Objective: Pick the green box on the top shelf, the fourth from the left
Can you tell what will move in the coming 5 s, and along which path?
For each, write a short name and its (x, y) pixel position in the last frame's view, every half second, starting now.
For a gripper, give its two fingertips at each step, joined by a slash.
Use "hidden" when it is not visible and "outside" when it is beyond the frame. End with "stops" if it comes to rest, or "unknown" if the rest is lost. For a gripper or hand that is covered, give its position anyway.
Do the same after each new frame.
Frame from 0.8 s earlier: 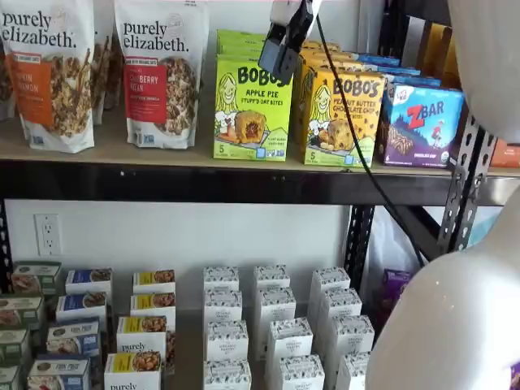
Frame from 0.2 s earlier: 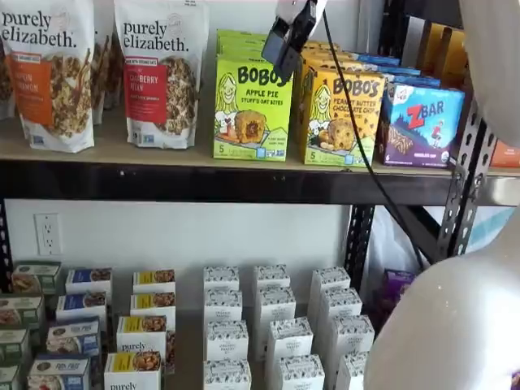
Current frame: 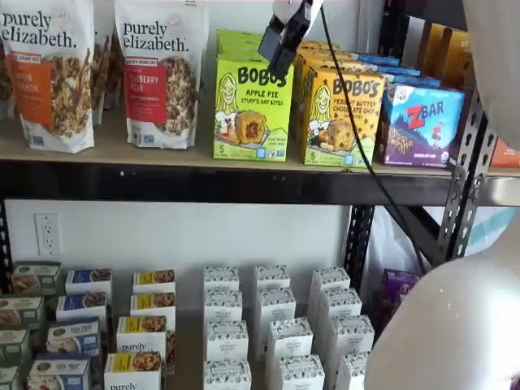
robot gripper: (275, 76)/(263, 56) (253, 67)/(248, 41) (245, 67)/(241, 39) (244, 76)/(240, 48) (247, 82)/(243, 53) (252, 87)/(246, 56) (255, 92)/(250, 59) stops

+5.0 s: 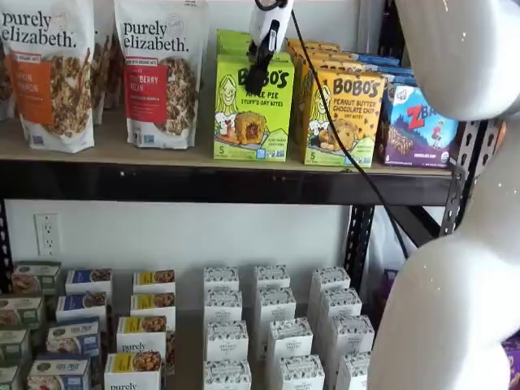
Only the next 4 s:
green Bobo's apple pie box: (253, 108) (252, 108) (252, 107) (252, 105) (264, 105) (283, 107) (296, 111) (307, 115) (314, 118)
robot gripper: (253, 93)/(251, 62) (252, 93)/(251, 62) (251, 91)/(251, 61) (251, 88)/(252, 59) (262, 87)/(263, 57) (281, 89)/(281, 57) (295, 93)/(295, 59) (307, 97)/(308, 62) (314, 99)/(315, 63)

